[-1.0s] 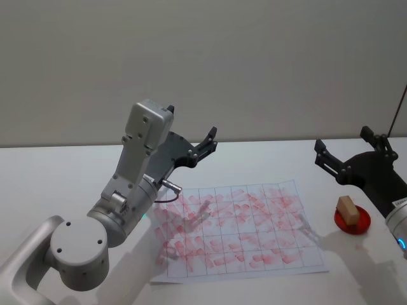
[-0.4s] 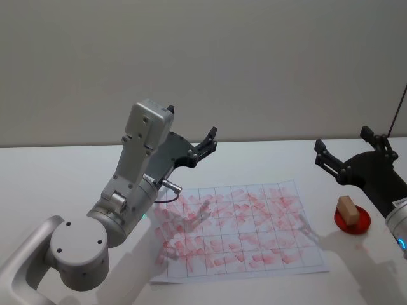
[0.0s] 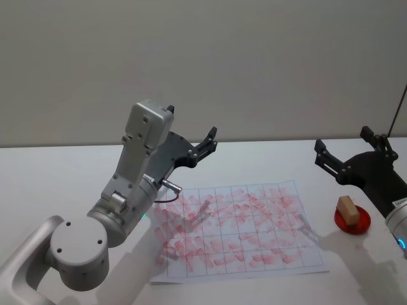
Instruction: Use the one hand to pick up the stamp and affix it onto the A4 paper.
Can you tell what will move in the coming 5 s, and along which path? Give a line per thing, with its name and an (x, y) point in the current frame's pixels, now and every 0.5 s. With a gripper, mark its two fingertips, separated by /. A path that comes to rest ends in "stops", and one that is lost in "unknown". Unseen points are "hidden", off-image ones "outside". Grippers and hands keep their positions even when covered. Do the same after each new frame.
wooden stamp block: (348, 210) (348, 210) (348, 210) (348, 210) (348, 210) (348, 210) (349, 210) (340, 200) (320, 180) (300, 161) (283, 176)
robot's right gripper: (318, 146)/(360, 133) (333, 166)/(376, 155) (359, 194)/(402, 187) (351, 207)/(391, 201) (340, 214)/(378, 207) (336, 215)/(366, 208) (343, 214)/(356, 211) (345, 210)/(354, 208) (335, 177)/(343, 174) (299, 162)/(307, 159) (280, 180)/(286, 176)

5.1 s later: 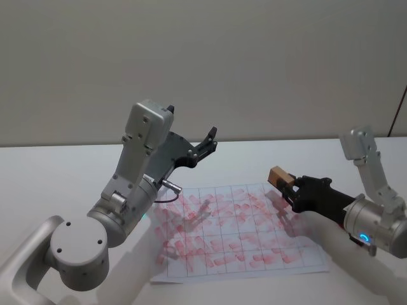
wooden stamp block: (281, 179) (281, 188) (281, 196) (280, 205) (288, 180) (316, 156) (342, 173) (351, 190) (354, 202) (357, 212) (356, 212)
robot's right gripper: (279, 183)/(286, 180) (281, 202)/(288, 198) (280, 211)/(286, 207) (278, 213)/(284, 209) (282, 185)/(289, 181) (315, 158)/(322, 154) (338, 181)/(346, 178) (347, 196)/(355, 193) (351, 208)/(359, 205) (349, 212)/(360, 208) (340, 215)/(368, 206)

